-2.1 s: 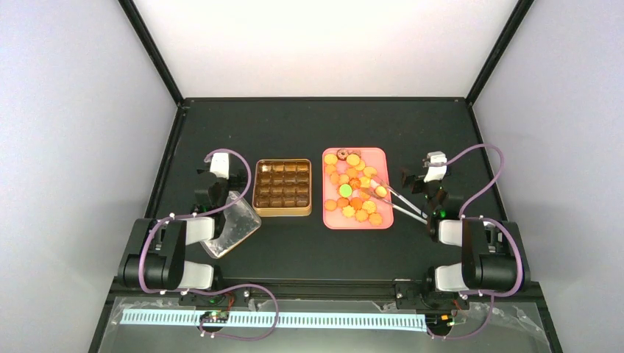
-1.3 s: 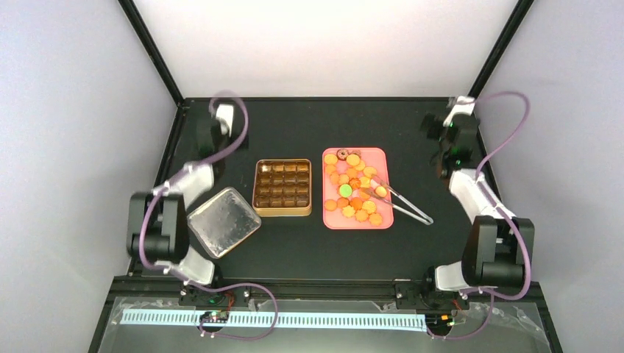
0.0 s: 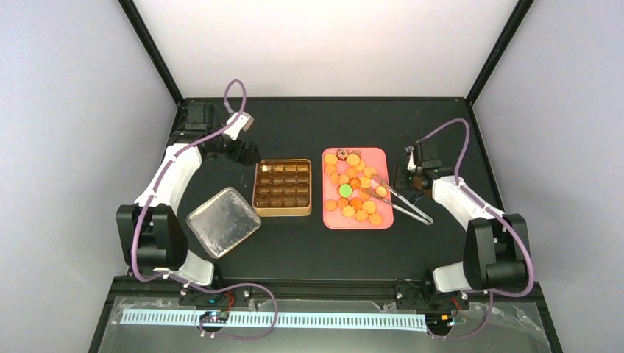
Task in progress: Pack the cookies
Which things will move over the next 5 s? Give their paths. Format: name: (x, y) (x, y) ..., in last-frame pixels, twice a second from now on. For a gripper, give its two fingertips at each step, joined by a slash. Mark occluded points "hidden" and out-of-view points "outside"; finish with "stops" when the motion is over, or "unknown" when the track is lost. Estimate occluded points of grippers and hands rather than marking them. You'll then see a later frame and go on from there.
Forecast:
metal tongs with white handle: (398, 200) (400, 199) (397, 200) (397, 200) (397, 201) (388, 199) (365, 194) (332, 192) (307, 195) (300, 194) (298, 191)
left gripper: (250, 166)/(260, 159) (250, 167)/(260, 160) (250, 172)/(262, 165) (250, 178)/(264, 172) (249, 181)/(265, 176) (249, 181)/(266, 176) (258, 189)/(267, 171) (268, 203)/(269, 170) (271, 204)/(274, 176) (274, 197)/(277, 181) (272, 195)/(276, 185)
right gripper: (395, 183)/(416, 200) (398, 189)/(409, 201) (387, 188)/(402, 199) (386, 188)/(402, 199) (386, 190)/(400, 200) (384, 192)/(396, 197) (363, 194)/(374, 193) (330, 198)/(339, 191) (304, 201)/(311, 193) (295, 201)/(302, 192) (292, 198)/(299, 189)

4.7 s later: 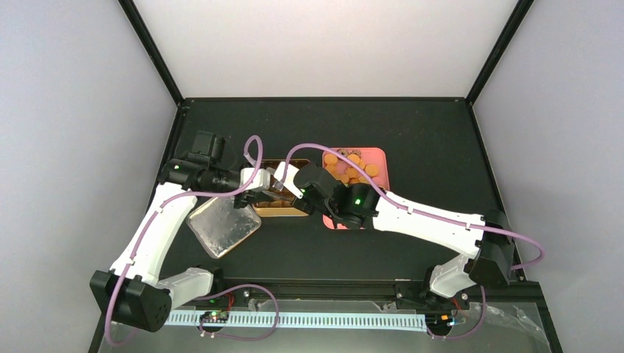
metal tongs with white handle: (299, 194) (299, 183) (307, 149) (313, 113) stops
left gripper: (275, 199)/(278, 185) (273, 186)/(276, 178) (281, 150)/(279, 142) (283, 120)/(281, 113) (284, 116)/(282, 111) (281, 118)/(279, 113) (281, 122)/(279, 117) (279, 121)/(277, 116) (277, 117)/(275, 112) (275, 115)/(274, 110) (279, 124)/(277, 120)
right gripper: (294, 201)/(301, 191) (299, 189)/(308, 178) (343, 155)/(364, 130) (330, 147)/(342, 143) (320, 116)/(330, 110) (314, 115)/(322, 109) (313, 116)/(319, 110) (327, 120)/(334, 113) (322, 116)/(329, 109) (314, 110)/(320, 104) (313, 112)/(318, 106)

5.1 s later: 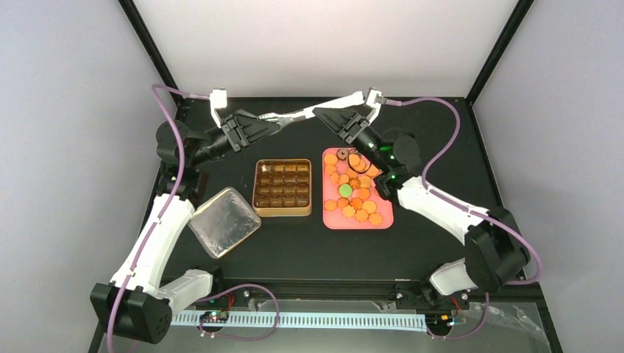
metal tongs with white handle: (310, 112) (319, 122) (336, 138) (334, 158) (330, 163) (324, 163) (322, 164) (320, 164) (319, 163) (327, 158) (345, 150)
left gripper: (280, 128)/(278, 123) (290, 142)/(287, 134) (272, 149)/(273, 132) (312, 144)/(309, 132) (320, 156)/(329, 143) (319, 162)/(331, 149) (314, 159)/(325, 148) (308, 157)/(319, 146) (307, 156)/(317, 144) (292, 154)/(303, 143) (253, 154)/(266, 145)
right gripper: (313, 113)/(318, 107) (316, 126)/(321, 120) (329, 144)/(335, 138) (329, 161)/(335, 156) (327, 165)/(333, 159) (321, 167)/(327, 161) (319, 167)/(325, 161) (317, 166)/(322, 161) (316, 165)/(322, 159) (324, 159)/(330, 154) (341, 151)/(348, 150)

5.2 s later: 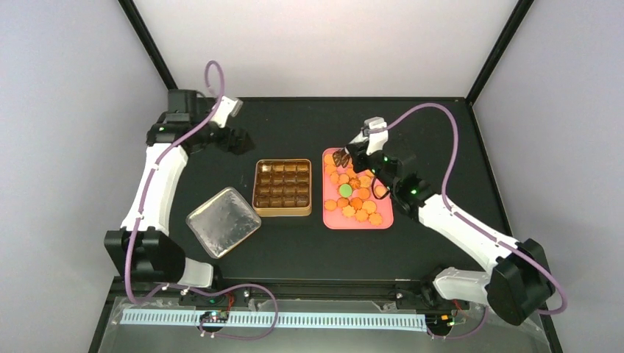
metal tongs with white handle: (351, 147) (343, 153) (342, 154) (341, 156) (341, 158) (339, 158) (335, 152) (330, 146) (317, 144) (288, 152) (282, 155)
gold compartment cookie tin: (283, 187) (283, 187) (284, 187) (286, 188) (290, 189) (294, 190) (297, 192) (300, 194) stops
orange flower-shaped cookie: (334, 178) (334, 178) (334, 178) (333, 179) (331, 180) (328, 179) (324, 172) (319, 166) (307, 163) (284, 171) (282, 173)
left gripper: (241, 154)/(253, 145) (233, 179)/(243, 177) (242, 184)/(252, 178) (249, 188)/(259, 181) (253, 193)/(263, 185) (255, 196)/(265, 188) (253, 196)/(263, 189) (252, 196)/(262, 190) (246, 195)/(256, 190) (235, 193)/(245, 188) (235, 192)/(245, 188)
right gripper: (346, 148)/(354, 148) (339, 153)/(347, 154) (338, 154)/(346, 155) (337, 155)/(345, 156) (337, 157)/(345, 158) (335, 157)/(343, 159) (331, 151)/(339, 153) (327, 145)/(335, 148) (314, 142)/(322, 145) (284, 148)/(292, 152) (278, 153)/(287, 154)

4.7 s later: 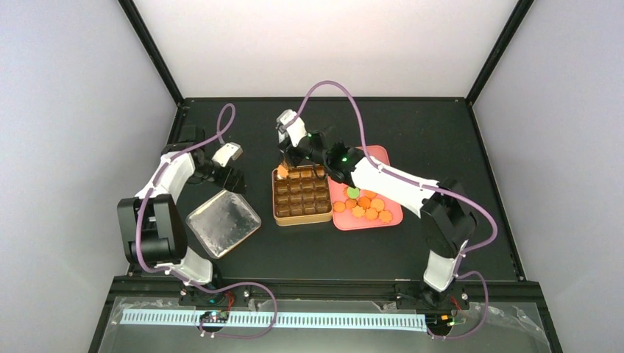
metal tongs with white handle: (285, 153) (280, 156) (301, 150) (322, 144) (337, 146) (339, 148) (336, 147) (337, 149) (339, 151) stops
right gripper: (281, 149)/(290, 152) (277, 155)/(286, 155) (298, 149)/(306, 150) (318, 143)/(327, 144) (333, 145)/(341, 146) (334, 146)/(342, 147) (331, 145)/(340, 146) (333, 147)/(342, 148) (335, 149)/(343, 151) stops

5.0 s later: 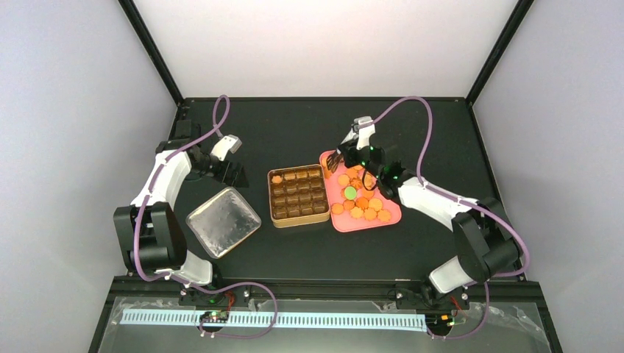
metal tongs with white handle: (342, 150) (337, 151) (334, 147) (331, 143) (319, 152) (304, 162) (294, 163) (291, 163) (294, 158) (337, 153) (349, 172)
orange flower-shaped cookie: (328, 173) (327, 170) (324, 165) (321, 159) (312, 166) (300, 176) (293, 180) stops
left gripper: (238, 187)/(248, 184) (238, 187)/(248, 184) (240, 185)/(250, 183) (241, 184)/(251, 183) (254, 179)/(264, 176) (266, 173)/(276, 169) (257, 177)/(267, 172) (244, 185)/(252, 182) stops
right gripper: (338, 148)/(346, 151) (334, 150)/(341, 153) (330, 146)/(338, 149) (327, 142)/(335, 145) (315, 150)/(324, 153) (301, 160)/(309, 161) (291, 162)/(300, 162) (288, 163)/(297, 162) (290, 159)/(299, 158) (334, 153)/(342, 153) (345, 171)/(354, 171)

